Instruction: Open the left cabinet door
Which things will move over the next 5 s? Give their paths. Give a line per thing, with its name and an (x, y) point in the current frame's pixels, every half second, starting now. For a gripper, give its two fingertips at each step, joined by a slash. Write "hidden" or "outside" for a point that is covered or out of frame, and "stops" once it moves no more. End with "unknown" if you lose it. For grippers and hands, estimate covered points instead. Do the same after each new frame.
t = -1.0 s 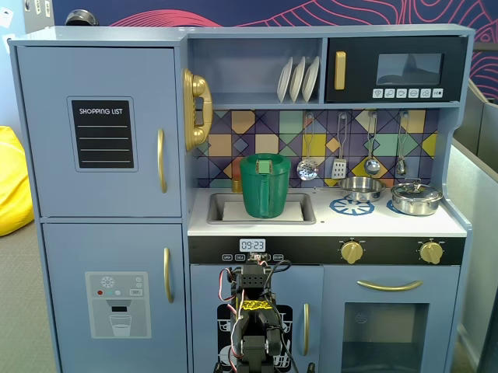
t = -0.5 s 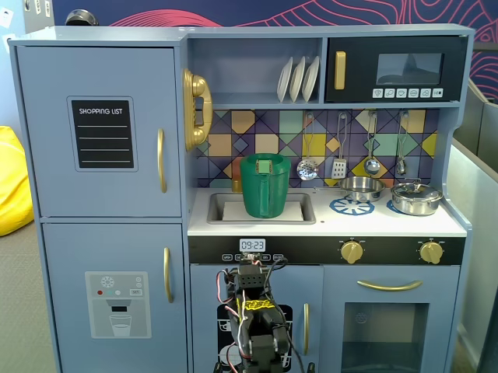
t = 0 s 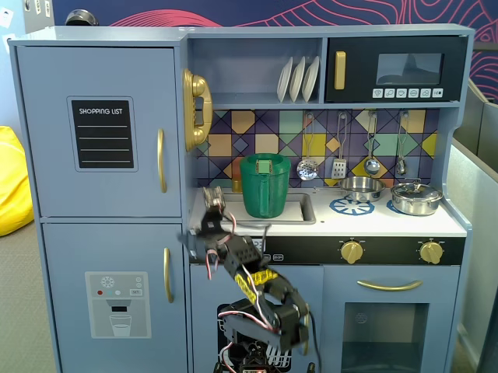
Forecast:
blue cabinet door with shopping list: (103, 131) (103, 131) (102, 132) (98, 136) (94, 140) (93, 140) (82, 143) (67, 148) stops
black robot gripper: (178, 237)/(183, 234) (147, 173)/(152, 172) (131, 169)/(136, 168) (141, 183)/(146, 182) (151, 197)/(156, 196) (152, 195)/(157, 193) (139, 197)/(147, 192) (155, 213)/(165, 205) (229, 246)/(233, 241) (254, 271)/(254, 266) (252, 275)/(252, 270)

